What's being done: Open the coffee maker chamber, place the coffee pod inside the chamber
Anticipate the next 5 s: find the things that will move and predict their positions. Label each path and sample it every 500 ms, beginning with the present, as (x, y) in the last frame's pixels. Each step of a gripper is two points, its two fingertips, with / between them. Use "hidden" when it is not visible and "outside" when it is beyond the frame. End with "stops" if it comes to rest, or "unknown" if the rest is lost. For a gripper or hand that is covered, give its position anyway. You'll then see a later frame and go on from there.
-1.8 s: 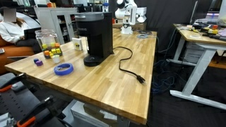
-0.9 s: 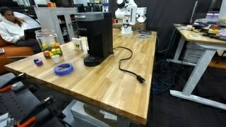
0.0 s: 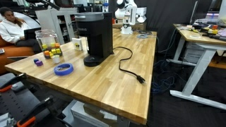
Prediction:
black two-finger gripper: (59, 9)/(65, 4) (59, 9)/(65, 3) (61, 8)/(67, 3) (64, 3)/(69, 0) (66, 3)/(71, 0) (68, 6)/(73, 1) (71, 12)/(75, 6) (73, 17)/(78, 10) (73, 20)/(78, 13) (73, 25)/(78, 17) (76, 25)/(81, 17)

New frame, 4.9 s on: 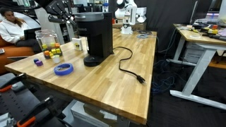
coffee maker lid with silver handle: (90, 17) (90, 17) (90, 17) (90, 17) (90, 17) (90, 17) (90, 17) (90, 16) (90, 15) (90, 13) (91, 11)
black two-finger gripper: (76, 25)/(81, 18) (76, 24)/(81, 16) (77, 22)/(82, 15) (77, 22)/(82, 15) (77, 22)/(82, 15) (77, 23)/(82, 15) (77, 22)/(82, 15) (78, 20)/(82, 13) (78, 18)/(83, 11) (78, 15)/(83, 8) (78, 12)/(83, 6)

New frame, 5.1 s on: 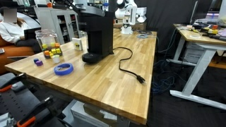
black two-finger gripper: (78, 12)/(83, 5) (79, 3)/(84, 1) outside outside outside outside outside outside (15, 12)/(36, 4) (16, 13)/(38, 5) (19, 16)/(41, 7)

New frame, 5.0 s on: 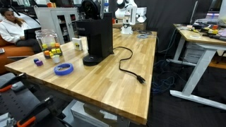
black two-finger gripper: (19, 16)/(41, 7) (28, 19)/(47, 13) (29, 22)/(48, 16) (29, 25)/(48, 19) (28, 32)/(48, 27) (27, 37)/(47, 31) (30, 40)/(50, 35) (37, 47)/(54, 42) (41, 51)/(57, 47) (42, 53)/(59, 49) (42, 53)/(58, 50)

